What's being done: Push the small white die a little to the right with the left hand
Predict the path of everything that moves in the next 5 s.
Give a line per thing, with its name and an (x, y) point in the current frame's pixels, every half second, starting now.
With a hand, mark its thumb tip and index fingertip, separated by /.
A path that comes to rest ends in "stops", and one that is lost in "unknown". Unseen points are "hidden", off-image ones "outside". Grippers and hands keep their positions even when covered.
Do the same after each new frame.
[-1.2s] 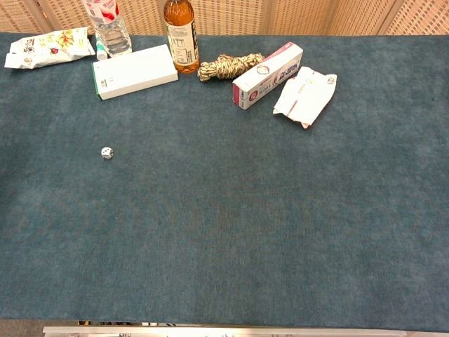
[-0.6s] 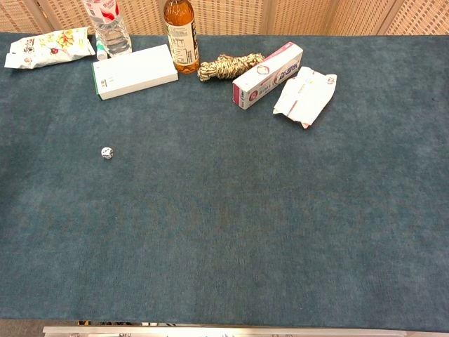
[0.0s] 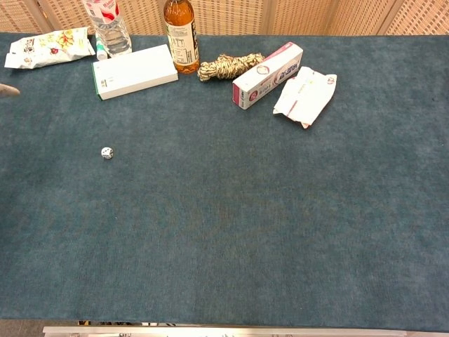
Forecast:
small white die: (107, 153) (107, 153) (107, 153) (107, 153) (110, 153) (118, 154) (123, 154) (123, 154) (134, 154) stops
left robot hand: (0, 128)/(19, 93) (38, 150)/(58, 136) (60, 160)/(78, 146) (72, 162)/(90, 149) (83, 166)/(100, 152) (98, 165)/(116, 150) (101, 167)/(120, 151) (97, 173)/(116, 155) (110, 173)/(132, 154) (86, 147)/(109, 117) (6, 116)/(3, 53)

